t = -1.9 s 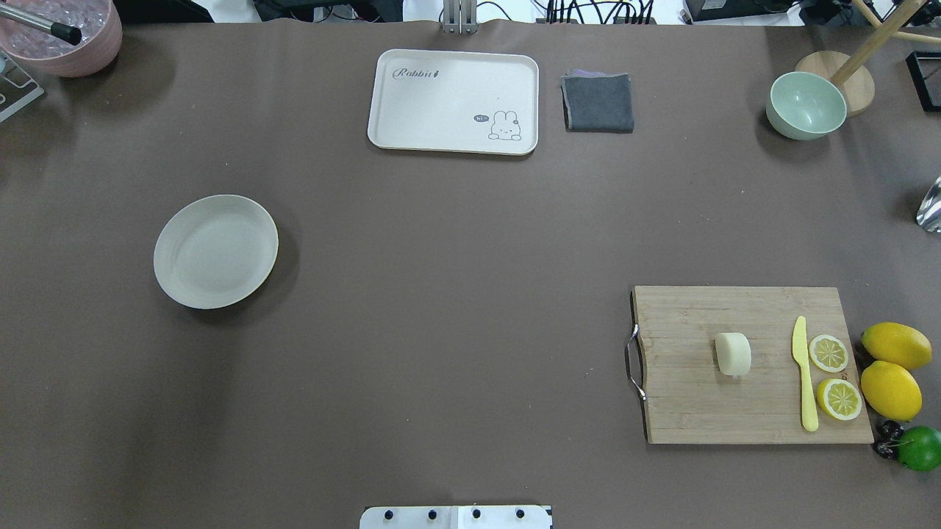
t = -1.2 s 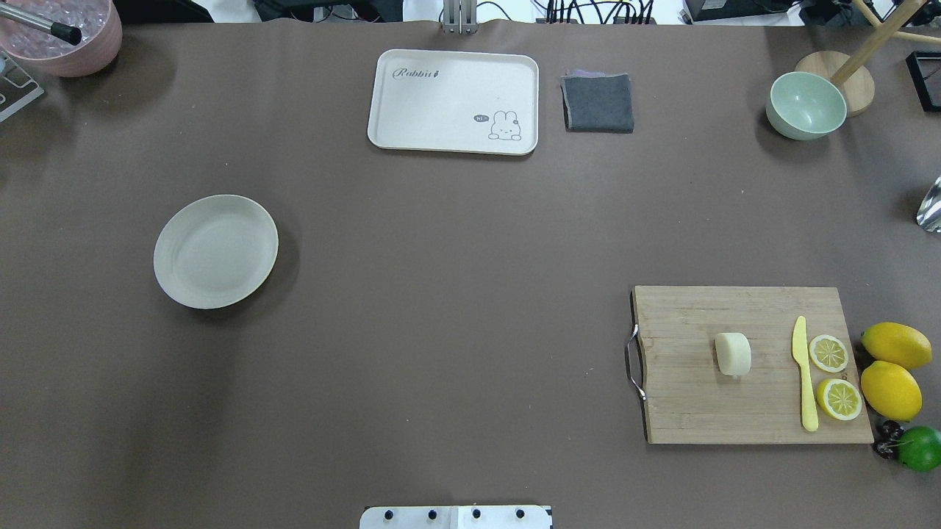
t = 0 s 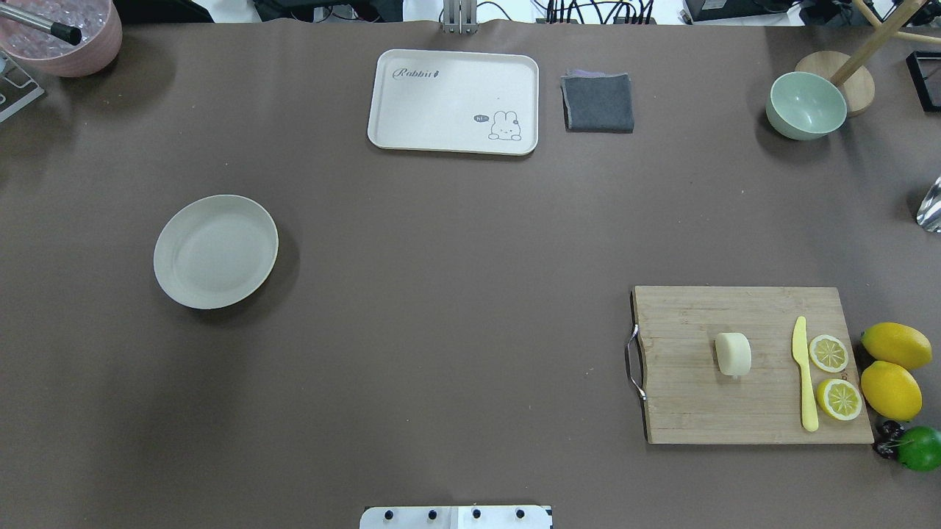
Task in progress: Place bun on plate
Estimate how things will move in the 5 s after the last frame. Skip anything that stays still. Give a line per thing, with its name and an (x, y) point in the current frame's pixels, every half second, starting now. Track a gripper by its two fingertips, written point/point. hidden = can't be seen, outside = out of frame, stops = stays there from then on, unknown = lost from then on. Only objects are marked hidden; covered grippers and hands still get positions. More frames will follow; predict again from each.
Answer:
round white plate: (216, 251) (216, 251) (216, 251) (216, 251) (216, 251) (216, 251) (224, 250) (266, 241) (348, 225) (422, 247) (447, 265)
robot's left gripper: outside outside outside outside/(50, 192) (98, 235)/(139, 238) (152, 262)/(187, 263) (171, 265)/(197, 265) (220, 243)/(222, 242) (287, 226)/(288, 225) (370, 255)/(372, 255) (385, 274)/(393, 272)
robot's right gripper: outside outside outside (873, 213)/(934, 208) (787, 236)/(844, 238) (768, 243)/(825, 246) stops

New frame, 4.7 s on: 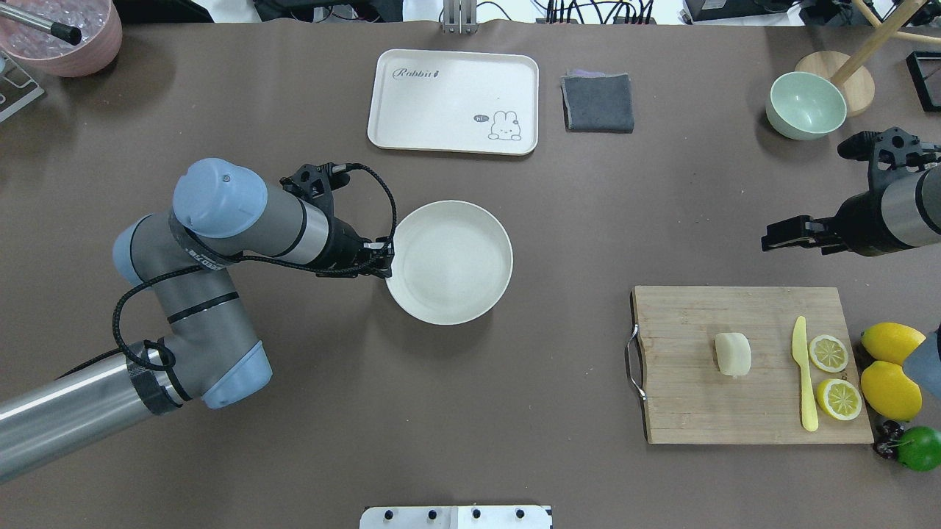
white steamed bun: (732, 354) (732, 354) (732, 354) (732, 354) (729, 353) (706, 344) (634, 321) (544, 293) (453, 276) (429, 274) (432, 272)
robot's left gripper: (384, 269)/(386, 268) (370, 268)/(401, 262) (285, 202)/(333, 191) (188, 148)/(237, 142) (175, 142)/(224, 136) (163, 138)/(213, 132) (8, 84)/(64, 89) outside outside outside outside
robot's right gripper: (767, 244)/(823, 247) (756, 250)/(811, 254) (714, 285)/(768, 290) (711, 335)/(766, 335) (722, 351)/(759, 350) (709, 343)/(715, 343) (636, 313)/(641, 313) (543, 287)/(549, 288) (450, 270)/(461, 272) (417, 265)/(461, 273) (419, 241)/(474, 252)

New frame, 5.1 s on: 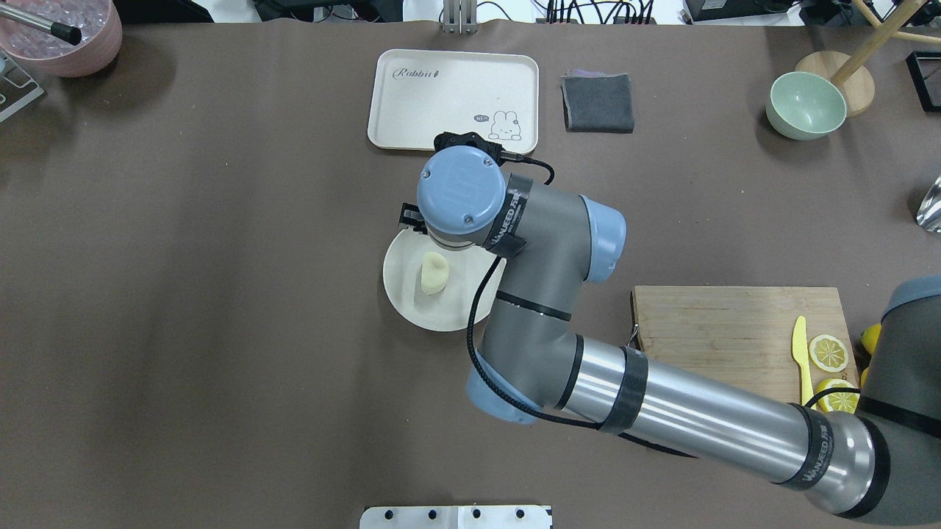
robot's right gripper: (429, 228)/(484, 239) (510, 170)/(566, 179) (630, 145)/(689, 150) (791, 146)/(852, 149) outside outside outside stops

